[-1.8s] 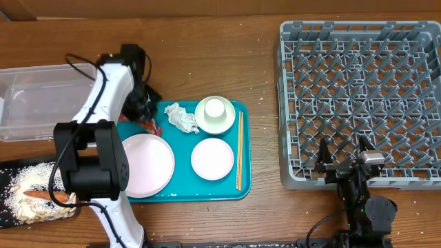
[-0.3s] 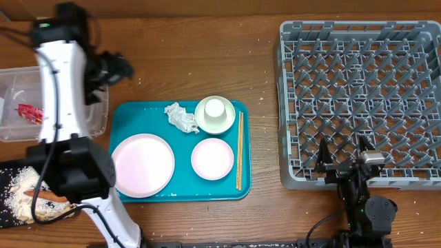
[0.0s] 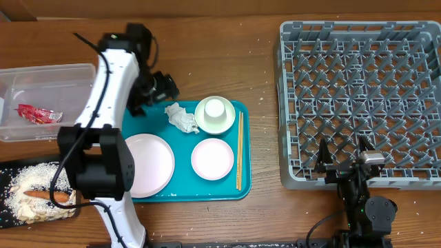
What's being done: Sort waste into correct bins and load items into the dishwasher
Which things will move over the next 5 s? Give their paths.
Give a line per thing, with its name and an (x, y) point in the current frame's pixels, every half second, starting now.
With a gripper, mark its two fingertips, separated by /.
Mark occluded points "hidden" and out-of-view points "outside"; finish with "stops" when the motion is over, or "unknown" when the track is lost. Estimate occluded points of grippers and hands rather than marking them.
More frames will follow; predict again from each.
crumpled white napkin: (181, 118) (183, 119) (181, 128) (127, 87) (47, 87) (49, 99) (52, 112) stops
robot's left gripper: (146, 114)/(173, 99) (171, 128)/(190, 115) (178, 129)/(178, 128) (113, 69)/(113, 68) (17, 102)/(38, 72) (43, 120)/(67, 90) (33, 121)/(55, 82) stops
robot's right gripper: (323, 140)/(361, 137) (323, 140)/(361, 137) (323, 140)/(361, 137) (323, 140)/(361, 137) (323, 140)/(361, 137) (323, 140)/(361, 137) (323, 140)/(361, 137) (324, 138)/(362, 135) (297, 194)/(327, 154) (324, 153)/(357, 116) (277, 68)/(294, 49)

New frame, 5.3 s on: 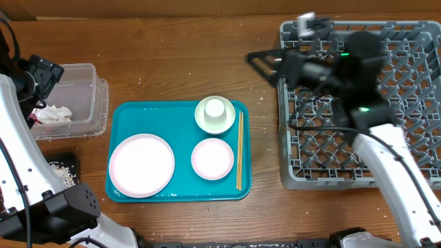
small white cup: (215, 110) (215, 110) (215, 110) (215, 110) hidden hidden hidden hidden hidden (387, 108) (387, 107)
robot's right gripper: (245, 60)/(258, 55) (198, 78)/(229, 79) (201, 84)/(234, 85) (198, 104)/(227, 102) (199, 106)/(226, 103) (200, 110)/(226, 108) (208, 107)/(227, 105) (278, 55)/(302, 62) (388, 68)/(409, 84) (373, 78)/(402, 102) (239, 68)/(271, 74)

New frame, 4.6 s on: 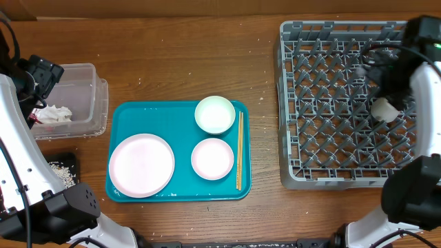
pale greenish-white bowl: (215, 115) (215, 115) (215, 115) (216, 116) (216, 116) (216, 116) (216, 116) (215, 109) (298, 78) (326, 68) (335, 65)
robot's right gripper: (358, 76)/(386, 98) (212, 78)/(246, 78) (183, 118)/(213, 111) (193, 119)/(206, 116) (199, 107)/(199, 107) (200, 85)/(215, 83) (191, 124)/(205, 119) (200, 117)/(200, 117) (273, 64)/(273, 64) (338, 44)/(339, 44) (345, 38)/(345, 38)

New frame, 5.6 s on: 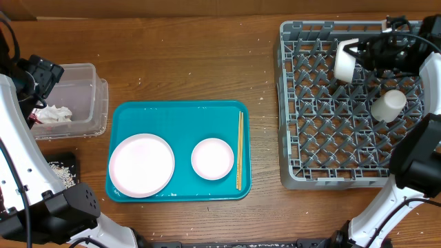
pale greenish-white bowl: (346, 61) (359, 66) (364, 57) (338, 63) (327, 65) (327, 64) (328, 64) (331, 59) (337, 53) (330, 54) (331, 56)
robot's right gripper: (345, 50)/(345, 50) (350, 51)/(351, 54) (372, 44)/(371, 46) (349, 43)/(349, 46) (354, 45)/(354, 48) (329, 40)/(350, 49) (291, 65)/(317, 64) (315, 69)/(315, 69) (328, 41)/(328, 42) (329, 45)/(329, 45) (338, 49)/(338, 49)

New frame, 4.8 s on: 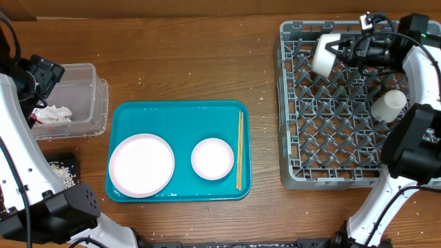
pale greenish-white bowl: (326, 54) (339, 57) (345, 73) (346, 83) stops
small pink bowl: (212, 159) (212, 159) (212, 159) (212, 159) (212, 159) (212, 159) (218, 158) (237, 136) (295, 109) (337, 111) (349, 121)
robot's right gripper: (328, 48)/(328, 48) (344, 52)/(345, 54) (390, 47)/(405, 64) (291, 50)/(312, 56) (185, 134)/(211, 129) (186, 158)/(207, 154) (196, 163)/(204, 161) (202, 146)/(202, 146) (297, 87)/(297, 87) (328, 107)/(328, 107) (355, 109)/(355, 109)

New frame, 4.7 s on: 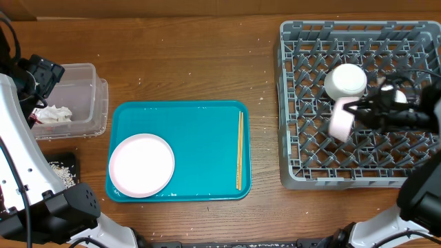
small pink bowl: (343, 119) (352, 122) (344, 123) (342, 125) (338, 121) (334, 118) (331, 116) (332, 116) (348, 108) (341, 120) (348, 129)
robot's right gripper: (345, 108)/(345, 108) (354, 110)/(354, 110) (341, 111)/(341, 111) (350, 114)/(350, 115) (399, 108)/(407, 120) (346, 95)/(359, 101) (297, 105)/(315, 108) (311, 109)/(311, 109) (334, 94)/(334, 94) (335, 112)/(335, 112) (356, 114)/(356, 115)

